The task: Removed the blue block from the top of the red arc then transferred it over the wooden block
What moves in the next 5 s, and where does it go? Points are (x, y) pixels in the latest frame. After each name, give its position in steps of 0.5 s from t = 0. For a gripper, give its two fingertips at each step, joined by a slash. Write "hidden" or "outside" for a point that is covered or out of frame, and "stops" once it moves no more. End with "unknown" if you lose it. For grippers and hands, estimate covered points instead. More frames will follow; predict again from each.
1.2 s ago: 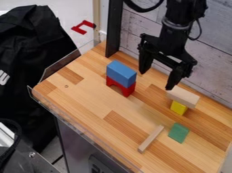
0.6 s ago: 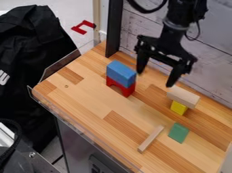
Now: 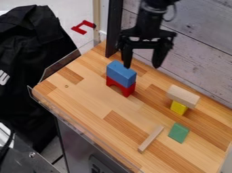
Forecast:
blue rectangular block: (121, 74) (121, 74) (121, 74) (121, 74) (121, 74) (122, 74) (124, 68) (155, 59) (180, 69) (196, 82) (193, 82)
black robot gripper: (127, 68)/(156, 68) (121, 73)/(142, 64) (121, 73)/(139, 62) (116, 73)/(132, 62) (114, 76)/(129, 66) (115, 80)/(128, 72) (119, 75)/(129, 67) (149, 66)/(159, 58) (174, 76)/(184, 68) (190, 88)/(199, 80) (188, 89)/(197, 81)

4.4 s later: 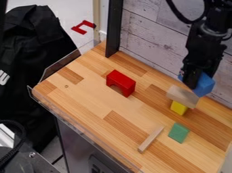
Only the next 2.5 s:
blue rectangular block: (196, 82) (194, 82) (191, 83) (188, 85) (184, 89) (181, 92)
black robot gripper: (190, 88)/(200, 80) (188, 89)/(197, 81) (186, 90)/(195, 82) (183, 94)/(191, 84) (178, 99)/(188, 88) (175, 103)/(185, 91)

